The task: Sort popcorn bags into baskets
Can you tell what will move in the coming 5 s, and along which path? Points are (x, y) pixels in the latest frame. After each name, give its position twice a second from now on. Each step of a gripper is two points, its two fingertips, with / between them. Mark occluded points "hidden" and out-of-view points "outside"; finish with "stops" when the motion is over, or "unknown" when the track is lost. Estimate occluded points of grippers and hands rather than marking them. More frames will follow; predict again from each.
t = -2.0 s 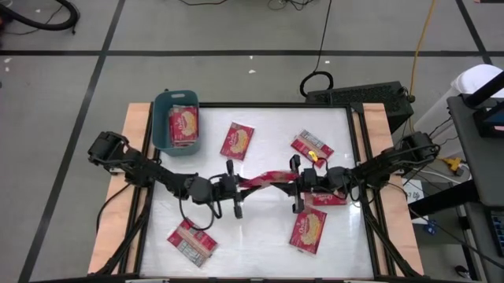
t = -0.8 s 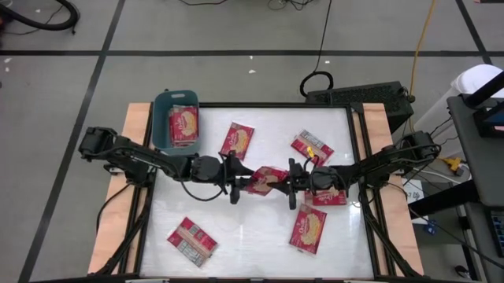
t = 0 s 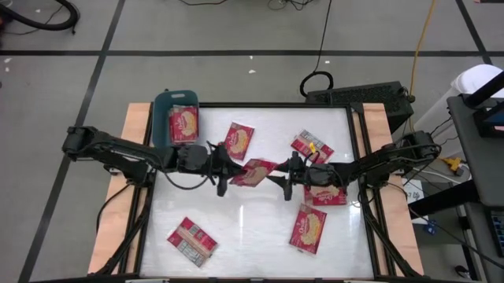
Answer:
red popcorn bag: (254, 173) (227, 146) (194, 112) (185, 113) (184, 126) stops
robot's left gripper: (247, 170)/(247, 171) (219, 142)/(219, 142) (188, 112)/(188, 112) (178, 109)/(179, 109) (177, 113)/(180, 114) (177, 107)/(183, 109) (207, 138)/(210, 143) (228, 178)/(229, 184) (240, 187)/(241, 193) stops
robot's right gripper: (266, 175)/(269, 167) (268, 173)/(271, 164) (268, 175)/(271, 166) (268, 178)/(271, 169) (268, 179)/(271, 170) (270, 180)/(274, 171) (272, 182)/(276, 173) (276, 179)/(281, 171) (308, 158)/(316, 151) (305, 161)/(311, 154) (301, 166)/(308, 160)

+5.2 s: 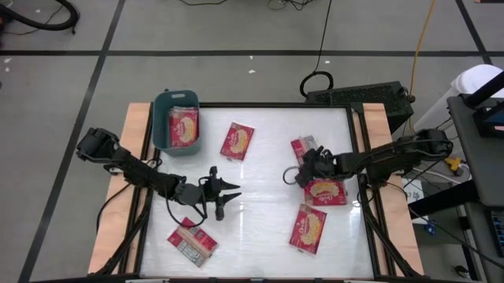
red popcorn bag: (308, 154) (307, 154) (306, 153) (306, 152) (306, 153) (299, 161) (289, 170) (287, 174) (282, 174) (259, 165) (230, 150)
robot's left gripper: (240, 188)/(241, 194) (240, 188)/(241, 194) (240, 188)/(241, 194) (240, 188)/(241, 194) (241, 186)/(242, 193) (258, 184)/(259, 190) (279, 178)/(278, 191) (281, 173)/(281, 179) (283, 176)/(283, 178) (264, 171)/(264, 173) (225, 148)/(226, 149)
robot's right gripper: (299, 169)/(306, 162) (305, 176)/(309, 167) (312, 174)/(314, 164) (311, 172)/(312, 164) (307, 170)/(307, 170) (294, 176)/(294, 176) (288, 185)/(288, 185) (286, 185)/(286, 185) (288, 175)/(289, 173) (295, 165)/(300, 156) (294, 176)/(298, 166)

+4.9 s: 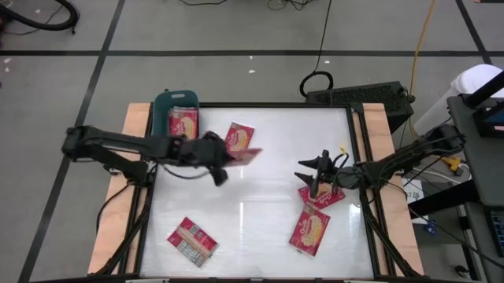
red popcorn bag: (241, 157) (187, 120) (179, 119) (180, 120) (181, 125) (184, 128) stops
red popcorn bag: (322, 193) (322, 193) (322, 193) (322, 193) (322, 193) (322, 193) (322, 193) (322, 193) (308, 182) (302, 178) (295, 186)
robot's left gripper: (235, 157)/(236, 158) (186, 123)/(187, 124) (172, 123)/(173, 124) (177, 125)/(179, 125) (173, 122)/(177, 123) (184, 114)/(192, 117) (218, 139)/(220, 145) (244, 162)/(246, 169) (249, 166)/(250, 173) (248, 166)/(250, 173) (248, 176)/(249, 183)
robot's right gripper: (295, 173)/(299, 163) (291, 187)/(294, 176) (290, 192)/(292, 180) (291, 195)/(292, 183) (291, 195)/(292, 183) (291, 189)/(293, 178) (289, 193)/(293, 183) (318, 200)/(325, 191) (308, 179)/(316, 174) (306, 170)/(314, 164) (307, 176)/(315, 171)

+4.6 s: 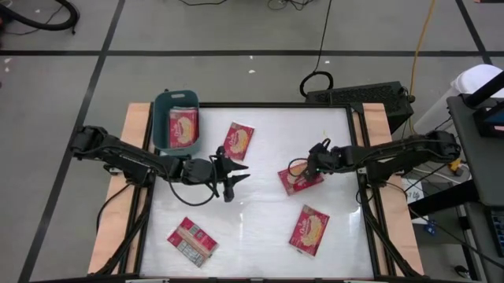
red popcorn bag: (301, 178) (293, 188) (286, 198) (284, 200) (284, 188) (283, 186) (282, 186) (281, 187) (280, 187) (282, 186) (285, 186)
robot's left gripper: (248, 168)/(250, 175) (247, 178)/(248, 185) (251, 193)/(251, 200) (271, 220)/(270, 227) (264, 185)/(264, 191) (260, 171)/(262, 178) (269, 186)/(270, 193) (269, 183)/(270, 189) (268, 184)/(269, 190) (267, 187)/(269, 192) (267, 189)/(270, 194)
robot's right gripper: (308, 167)/(317, 161) (304, 184)/(310, 179) (294, 186)/(300, 180) (296, 187)/(302, 181) (298, 197)/(304, 191) (293, 191)/(299, 185) (290, 182)/(298, 177) (284, 187)/(290, 181) (285, 184)/(286, 182) (289, 182)/(289, 182) (293, 183)/(293, 183)

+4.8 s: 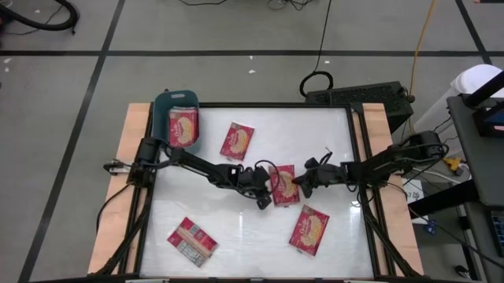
red popcorn bag: (284, 186) (285, 186) (285, 186) (285, 183) (277, 167) (247, 149) (211, 121) (187, 114) (181, 116) (180, 120) (184, 125)
robot's left gripper: (267, 189)/(270, 194) (271, 185)/(275, 187) (272, 185)/(278, 186) (280, 184)/(280, 184) (272, 166)/(272, 166) (243, 147)/(243, 148) (203, 119)/(204, 119) (180, 109)/(181, 110) (175, 115)/(177, 116) (176, 124)/(178, 125) (167, 116)/(176, 120)
robot's right gripper: (293, 182)/(293, 182) (293, 183)/(293, 183) (293, 183)/(293, 183) (293, 182)/(293, 182) (291, 169)/(292, 166) (291, 174)/(293, 170) (292, 178)/(293, 173) stops

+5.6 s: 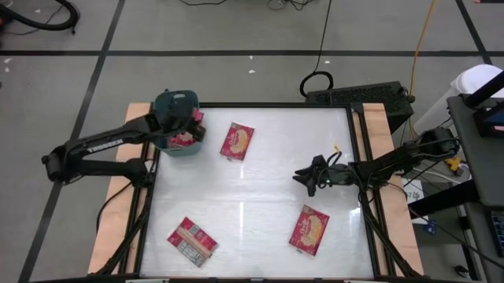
red popcorn bag: (310, 230) (310, 230) (310, 230) (310, 230) (310, 230) (310, 230) (307, 229) (301, 221) (292, 208) (290, 205) (288, 205)
robot's left gripper: (196, 118)/(201, 121) (190, 122)/(190, 122) (187, 115)/(188, 115) (186, 119)/(187, 119) (185, 115)/(185, 115) (214, 137)/(215, 138) (236, 170)/(236, 170) (246, 177)/(246, 177) (255, 186)/(256, 188) (263, 191)/(265, 198) (268, 191)/(265, 202)
robot's right gripper: (292, 177)/(294, 173) (292, 181)/(294, 176) (293, 182)/(294, 177) (293, 179)/(295, 175) (293, 180)/(295, 176) (296, 203)/(299, 199) (305, 229)/(309, 226) (291, 210)/(295, 207) (295, 206)/(299, 202) (303, 203)/(307, 200) (297, 203)/(302, 200)

